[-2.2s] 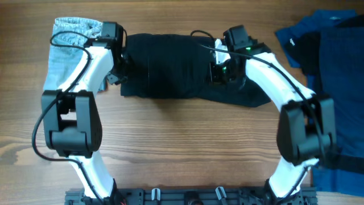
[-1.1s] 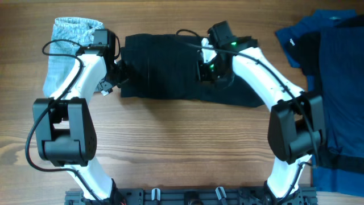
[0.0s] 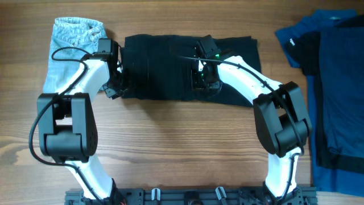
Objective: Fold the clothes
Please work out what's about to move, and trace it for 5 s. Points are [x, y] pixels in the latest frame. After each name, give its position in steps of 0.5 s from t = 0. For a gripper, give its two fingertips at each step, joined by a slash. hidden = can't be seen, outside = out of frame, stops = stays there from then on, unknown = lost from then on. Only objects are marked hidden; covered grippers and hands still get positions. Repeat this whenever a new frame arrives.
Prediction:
black shorts: [192, 69] [192, 70] [193, 70] [192, 70] [191, 71] [189, 71] [189, 71] [189, 71] [189, 72] [188, 72] [184, 68]
robot's left gripper: [122, 94]/[136, 88] [127, 94]/[135, 90] [131, 91]/[131, 91] [129, 80]/[130, 80] [122, 89]/[135, 83] [117, 69]/[138, 61] [115, 70]/[134, 67] [120, 72]/[135, 69] [129, 73]/[130, 73] [128, 75]/[128, 75] [124, 57]/[124, 57]
robot's right gripper: [197, 87]/[197, 87] [197, 88]/[197, 88] [199, 88]/[199, 88] [197, 96]/[198, 96] [194, 101]/[194, 101] [193, 101]/[193, 101] [193, 101]/[193, 101] [193, 101]/[193, 101] [193, 101]/[193, 101] [192, 90]/[192, 91] [190, 89]/[190, 89]

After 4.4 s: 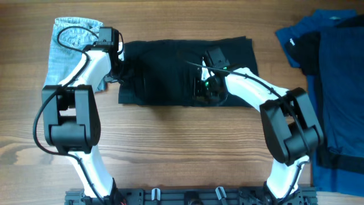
black shorts: [189, 72] [185, 69] [181, 66] [179, 64] [178, 62] [177, 62] [176, 62] [176, 62] [179, 62] [182, 62] [185, 63]
robot's left gripper: [128, 76]/[129, 76] [124, 61]/[124, 61] [127, 50]/[127, 50] [127, 45]/[127, 45] [130, 45]/[130, 45] [130, 45]/[130, 45] [130, 45]/[130, 44] [132, 47]/[132, 47] [138, 47]/[138, 47] [137, 46]/[137, 46] [148, 42]/[149, 42]
robot's right gripper: [192, 96]/[193, 96] [190, 86]/[191, 86] [179, 90]/[180, 90] [177, 92]/[177, 92] [185, 68]/[185, 68] [171, 71]/[171, 71] [172, 61]/[172, 62] [173, 39]/[173, 39] [164, 50]/[164, 50] [210, 42]/[210, 42] [260, 66]/[260, 67]

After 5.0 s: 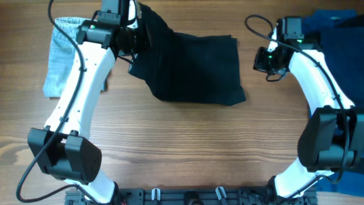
black shorts: [185, 63] [193, 65] [200, 68] [205, 70] stops
robot's left gripper: [148, 42]/[149, 42] [171, 39]/[172, 39] [200, 47]/[201, 47] [211, 54]/[216, 54] [199, 46]/[209, 45] [188, 45]/[190, 45] [189, 61]/[189, 61] [184, 53]/[184, 53] [186, 90]/[186, 90] [184, 73]/[185, 72] [179, 42]/[183, 41]
robot's right gripper: [260, 66]/[260, 67] [260, 69]/[263, 70] [261, 69]/[263, 70] [261, 70]/[263, 70] [244, 68]/[245, 69] [225, 91]/[225, 91] [230, 104]/[230, 104] [234, 50]/[234, 50] [228, 53]/[229, 53] [236, 45]/[237, 45] [236, 90]/[236, 90]

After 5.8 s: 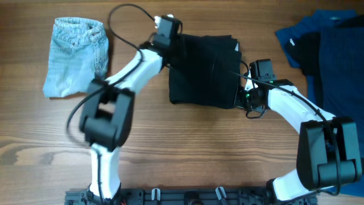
black shorts: [205, 71] [205, 71] [205, 71] [205, 71] [205, 71] [206, 71] [206, 71] [172, 68] [172, 68] [171, 66] [169, 56]
robot's left gripper: [172, 43]/[179, 42] [171, 88]/[175, 88] [167, 96]/[181, 93] [167, 98]/[171, 98] [157, 85]/[158, 85] [196, 75]/[196, 75] [206, 95]/[206, 95] [126, 80]/[138, 77] [165, 86]/[165, 86] [171, 111]/[171, 111] [132, 83]/[135, 82]
robot's right gripper: [237, 103]/[237, 103] [237, 103]/[238, 103] [237, 103]/[239, 104] [237, 103]/[238, 103] [239, 98]/[245, 100] [269, 73]/[294, 87] stops

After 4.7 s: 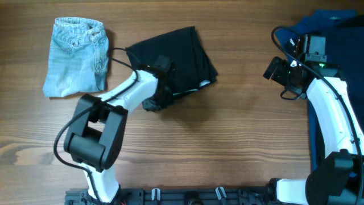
black shorts: [171, 65] [167, 50] [167, 50] [167, 54] [166, 68] [164, 79] stops
robot's left gripper: [162, 107]/[162, 107] [117, 74]/[124, 70] [165, 64]/[165, 64] [179, 67]/[179, 67] [169, 93]/[169, 93] [150, 96]/[160, 93] [138, 90]/[150, 82] [134, 102]/[150, 91] [137, 100]/[150, 91] [139, 100]/[151, 91] [146, 95]/[148, 93]

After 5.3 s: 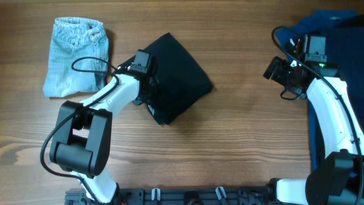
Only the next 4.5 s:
black shorts: [165, 79] [136, 53] [106, 27] [77, 1] [75, 37] [79, 45] [80, 50] [80, 51] [81, 54] [79, 54]
robot's left gripper: [147, 94]/[147, 93] [144, 71]/[145, 71] [120, 36]/[120, 35] outside [63, 39]/[63, 38] [65, 64]/[66, 63] [53, 74]/[65, 59] [78, 66]/[78, 66] [93, 78]/[93, 78] [50, 61]/[50, 61]

